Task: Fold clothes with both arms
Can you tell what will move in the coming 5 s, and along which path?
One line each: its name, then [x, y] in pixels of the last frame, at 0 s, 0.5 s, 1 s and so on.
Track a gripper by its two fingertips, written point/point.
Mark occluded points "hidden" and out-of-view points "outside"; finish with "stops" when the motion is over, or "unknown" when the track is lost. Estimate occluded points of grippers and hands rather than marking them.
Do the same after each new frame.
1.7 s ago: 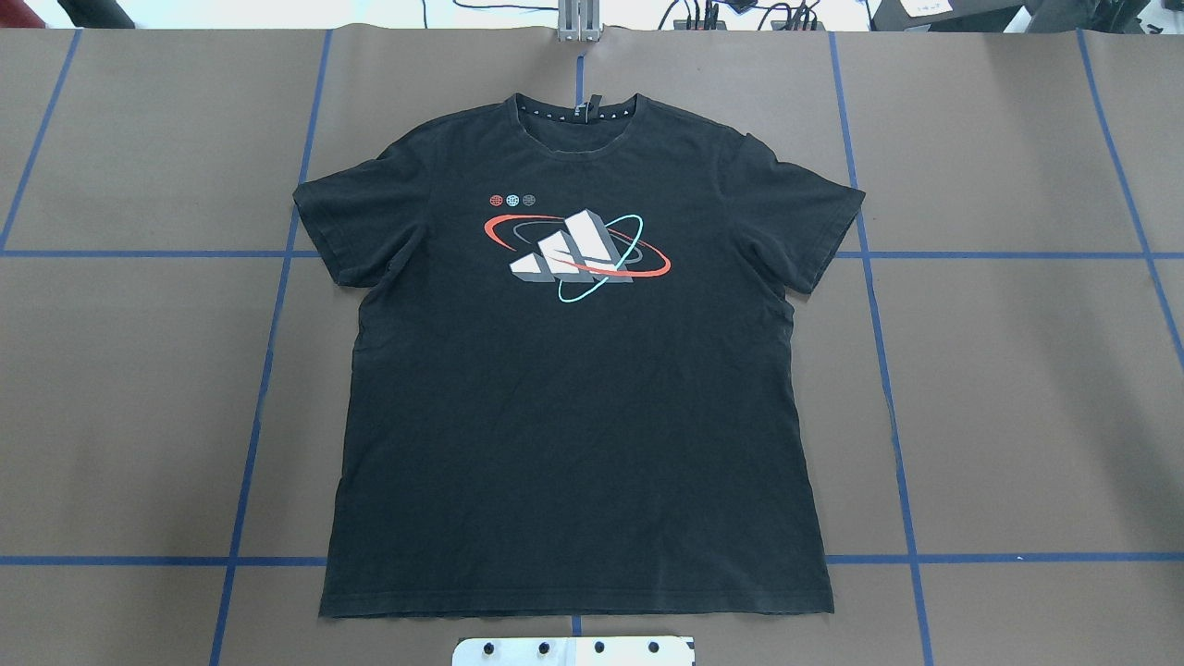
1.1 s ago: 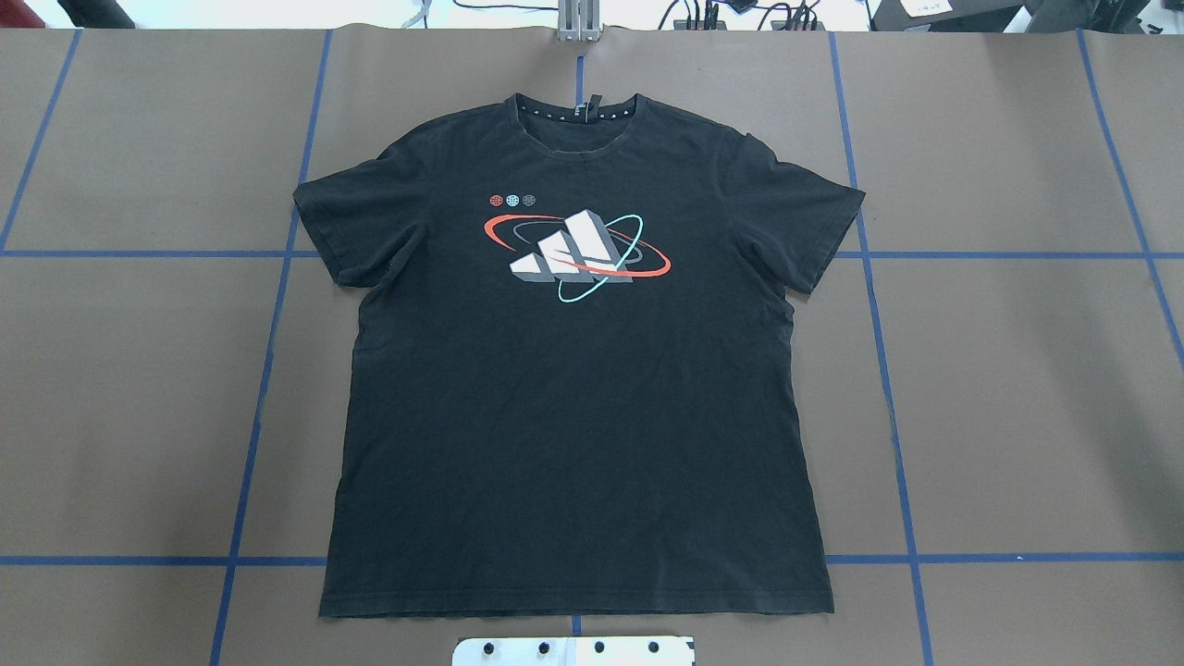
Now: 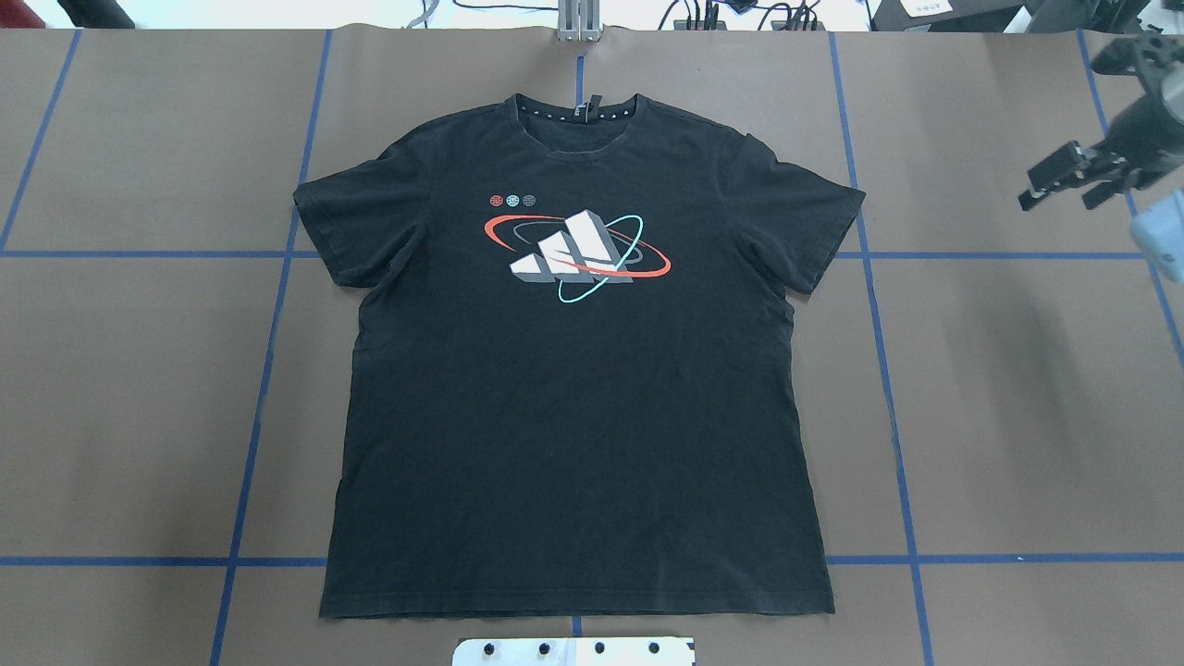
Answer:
robot's right gripper: [1018, 205]/[1077, 203] [896, 190]/[954, 194] [848, 188]/[900, 194] [838, 193]/[885, 197] [847, 199]/[864, 200] [852, 194]/[853, 194] [876, 222]/[876, 222] [841, 206]/[841, 206] [745, 193]/[746, 193] [685, 196]/[685, 196] [670, 193]/[672, 193]

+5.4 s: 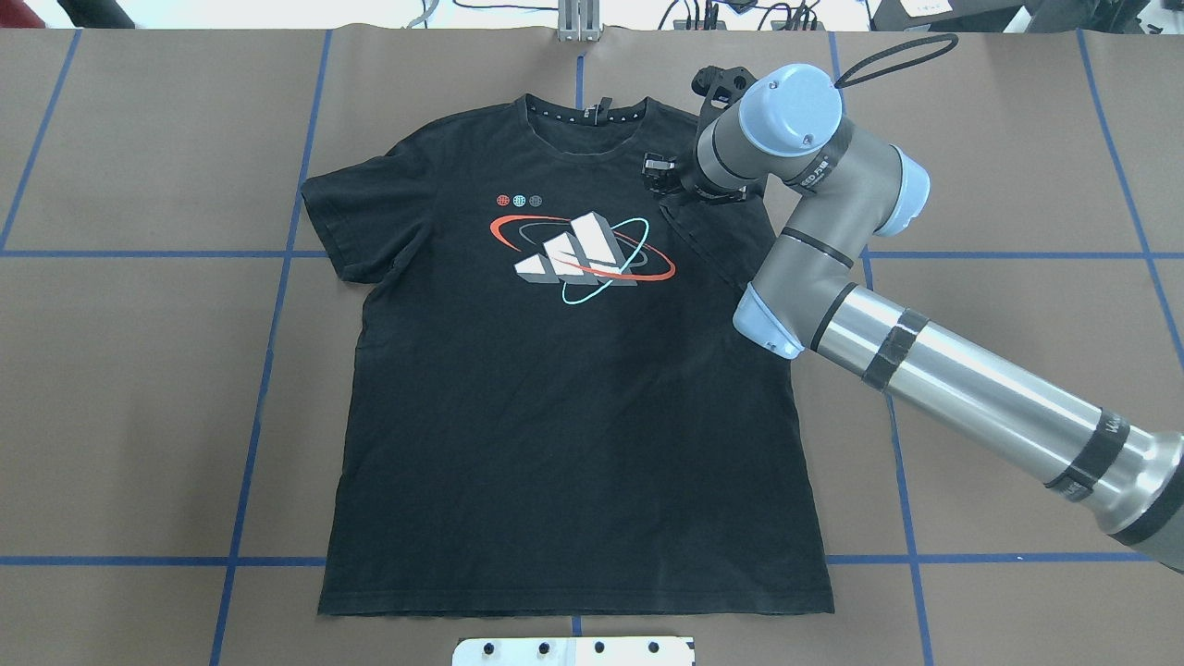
robot's left gripper: outside outside/[47, 182] [154, 177]/[210, 192] [235, 168]/[284, 180] [271, 176]/[314, 186] [294, 179]/[318, 184] [301, 186]/[324, 190] [304, 189]/[321, 192] [310, 189]/[316, 190] [343, 169]/[343, 169] [419, 174]/[419, 174]
robot's right gripper: [658, 195]/[680, 201] [690, 218]/[751, 234] [737, 257]/[802, 275] [763, 282]/[828, 303] stops

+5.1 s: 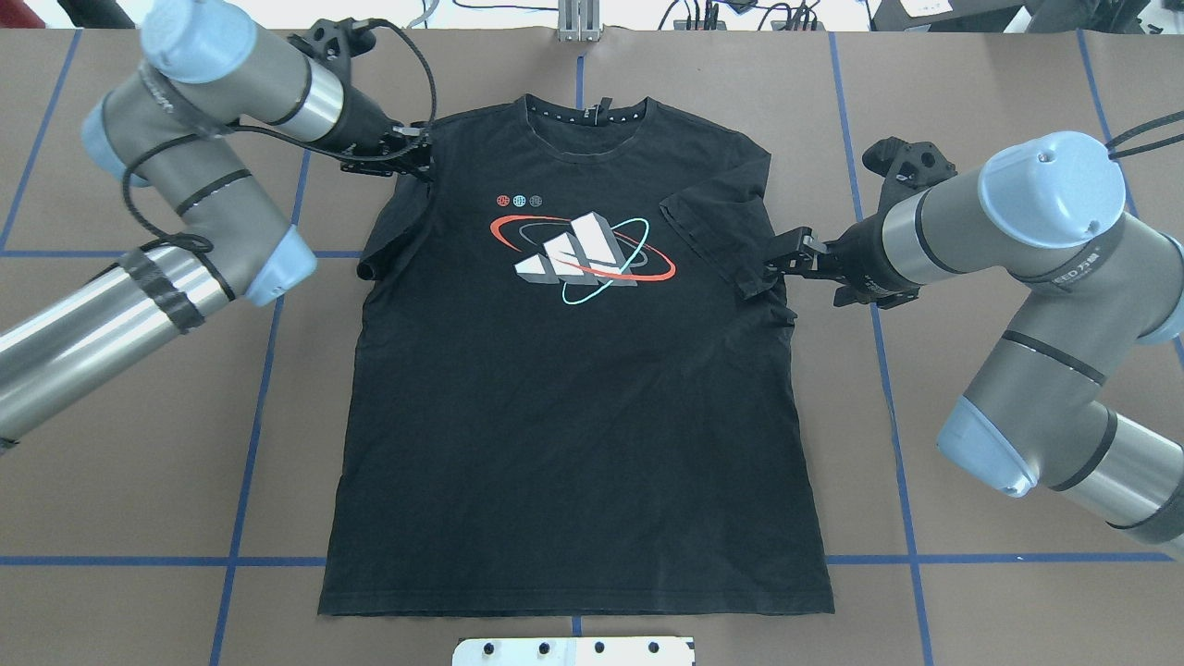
robot's left gripper: [434, 175]/[434, 175] [476, 167]/[476, 167] [461, 181]/[492, 173] [405, 223]/[462, 206] [392, 239]/[448, 220] [396, 245]/[453, 224] [394, 248]/[450, 227] [395, 252]/[451, 231] stops
robot's right gripper: [767, 273]/[832, 297] [767, 273]/[832, 297] [761, 271]/[826, 298] [742, 313]/[802, 355] [779, 437]/[839, 483] [776, 520]/[832, 563] [789, 566]/[843, 605] [801, 576]/[852, 612] [801, 586]/[848, 619] stops

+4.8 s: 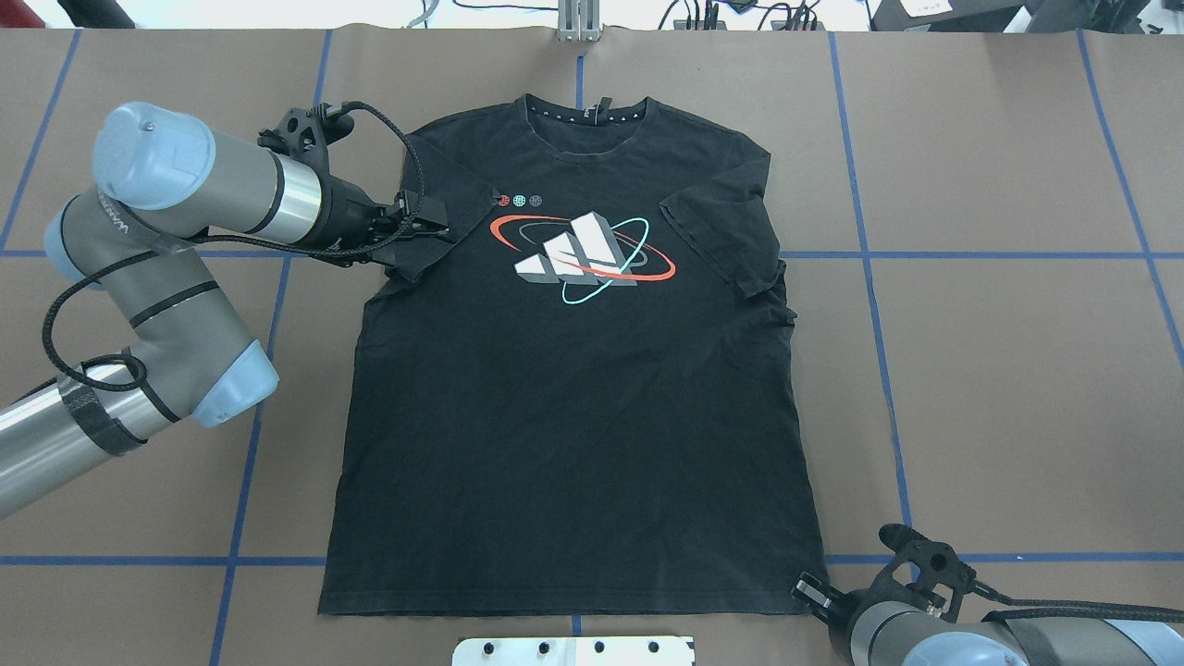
robot's left gripper: [398, 257]/[455, 237] [399, 258]/[455, 237] [402, 267]/[458, 242] [353, 358]/[408, 329] [313, 460]/[377, 430] [326, 548]/[388, 517] [309, 598]/[368, 569] [303, 613]/[357, 586] [310, 620]/[358, 598] [335, 608]/[337, 607] [320, 617]/[321, 616]
robot's right gripper: [803, 589]/[845, 618] [815, 596]/[832, 608] [827, 601]/[828, 601] [841, 607]/[842, 607] stops

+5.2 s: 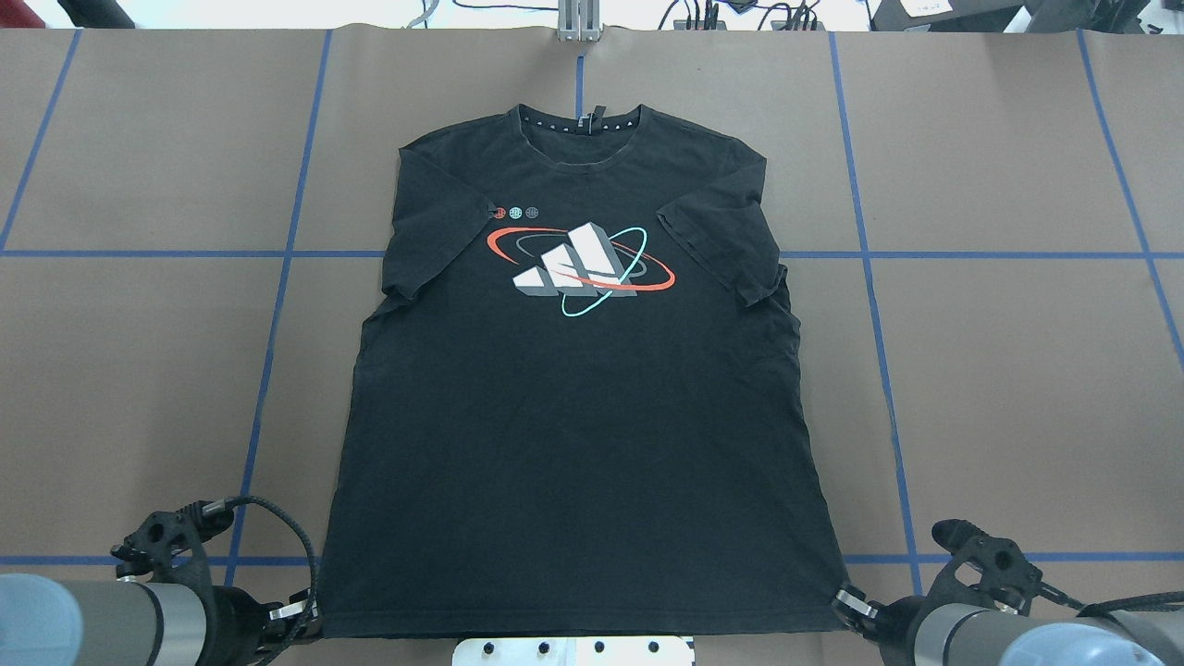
black printed T-shirt: [579, 390] [579, 394] [578, 354] [578, 309] [577, 269] [576, 258] [573, 250] stops
robot's left gripper: [316, 629]/[318, 628] [307, 602]/[308, 601] [298, 464]/[299, 463] [299, 322]/[300, 321] [312, 238]/[314, 237] [336, 195]/[337, 195] [336, 177]/[337, 176] [341, 165]/[342, 165] stops
robot's right gripper: [854, 620]/[854, 620] [877, 591]/[877, 591] [865, 478]/[865, 478] [843, 336]/[843, 336] [843, 237]/[843, 237] [804, 164]/[804, 165] [790, 136]/[790, 136] [795, 148]/[795, 148] [793, 152]/[793, 152] [785, 146]/[786, 146] [777, 148]/[779, 149]

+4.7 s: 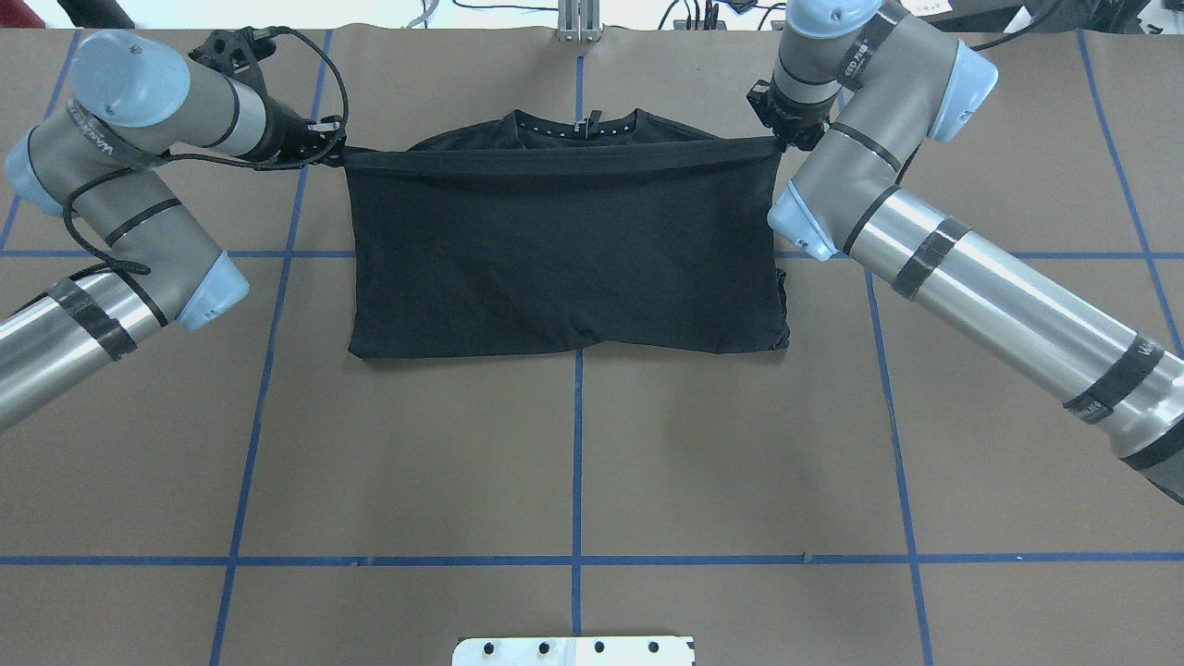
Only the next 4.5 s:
robot's left gripper: [340, 161]/[341, 161] [333, 164]/[343, 160] [316, 168]/[353, 154] [315, 168]/[352, 153] [313, 169]/[351, 154] [306, 168]/[345, 153] stops
robot's right gripper: [783, 147]/[783, 147] [767, 143]/[780, 152] [746, 143]/[785, 169] [763, 229]/[803, 263] [767, 310]/[806, 347] [764, 320]/[802, 359] [760, 324]/[798, 361] [756, 324]/[792, 358] [764, 332]/[782, 349] [770, 338]/[771, 339]

